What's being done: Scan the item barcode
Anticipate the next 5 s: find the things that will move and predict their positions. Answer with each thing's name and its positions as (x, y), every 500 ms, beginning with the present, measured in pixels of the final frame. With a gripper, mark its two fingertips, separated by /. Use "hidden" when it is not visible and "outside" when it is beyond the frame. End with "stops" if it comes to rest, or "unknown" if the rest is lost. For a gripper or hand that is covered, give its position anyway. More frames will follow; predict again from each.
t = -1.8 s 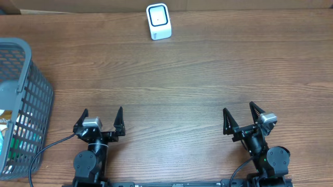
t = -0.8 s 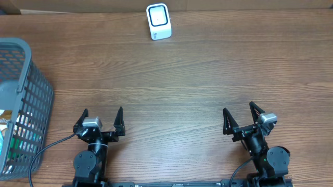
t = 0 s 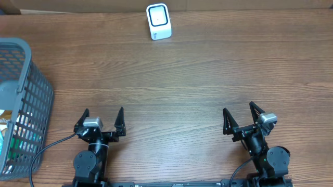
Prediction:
robot's left gripper: (90, 110)/(117, 109) (91, 106)/(120, 108) (82, 78)/(115, 77) (70, 66)/(102, 58) outside outside outside/(3, 127) (5, 165)/(14, 140) (20, 156)/(25, 141) (18, 153)/(22, 140) outside

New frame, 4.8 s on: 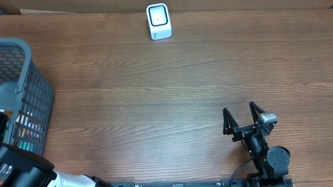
jar with green lid: hidden hidden (81, 48) (143, 70) (154, 85) (152, 90) stops
robot's left gripper: (2, 140)/(7, 126) outside (80, 52)/(95, 46) (138, 68)/(151, 65) (147, 90)/(159, 88) (148, 93)/(159, 92) (138, 84)/(158, 80) (47, 72)/(67, 52) outside (14, 143)/(18, 130) (21, 144)/(25, 132)

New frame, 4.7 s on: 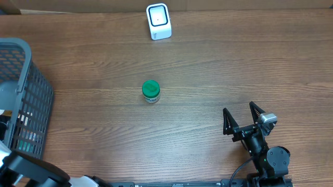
orange and white tissue pack: hidden hidden hidden hidden hidden (0, 68) (73, 58) (153, 76) (201, 90) (201, 95) (201, 95)
robot's left gripper: (16, 143)/(20, 131) (22, 143)/(26, 132) (26, 135)/(30, 125) (26, 136)/(30, 128) (32, 135)/(32, 134) (3, 101)/(3, 101) (75, 59)/(75, 59) (179, 66)/(179, 66) (198, 88)/(206, 86) (182, 59)/(197, 56) (22, 69)/(38, 52)

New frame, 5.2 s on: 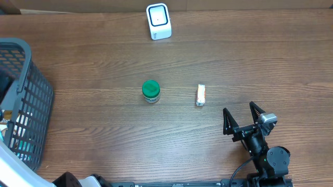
small teal tissue pack: (25, 149) (25, 149) (25, 149) hidden hidden hidden hidden hidden hidden (185, 99) (185, 99)
robot's left gripper: outside/(3, 78) outside (17, 156)/(23, 140) (19, 154)/(24, 140) (27, 150)/(27, 149) outside (39, 59)/(40, 59) (142, 65)/(142, 65) (177, 83)/(177, 83) (164, 77)/(189, 79) (34, 48)/(66, 26)

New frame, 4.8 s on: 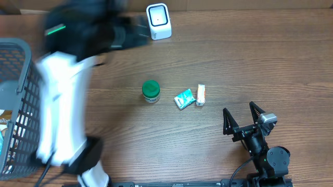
light teal wipes packet: (1, 141) (1, 141) (1, 141) hidden hidden hidden (3, 121) (0, 81) (88, 72) (127, 91) (142, 94)
robot's left gripper: (109, 41)/(141, 32) outside outside outside outside outside/(2, 142) (6, 138)/(6, 137) outside (90, 84)/(90, 84) (132, 101)/(132, 101) (139, 101)/(140, 101)

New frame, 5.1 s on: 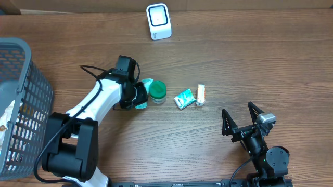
jar with green lid: (158, 92) (166, 94) stops
light teal wipes packet: (143, 94) (150, 97) stops
white and brown pouch: (16, 125) (16, 125) (16, 125) (16, 125) (16, 125) (16, 124) (16, 122) (16, 118) (18, 119) stops
robot's left gripper: (143, 101)/(144, 100) (137, 105)/(150, 101) (63, 62)/(94, 47) outside outside/(12, 107) (17, 140)/(33, 117) (10, 133)/(26, 113) (18, 124)/(20, 121) (25, 125)/(25, 124) (9, 114)/(11, 113) (16, 128)/(34, 113)

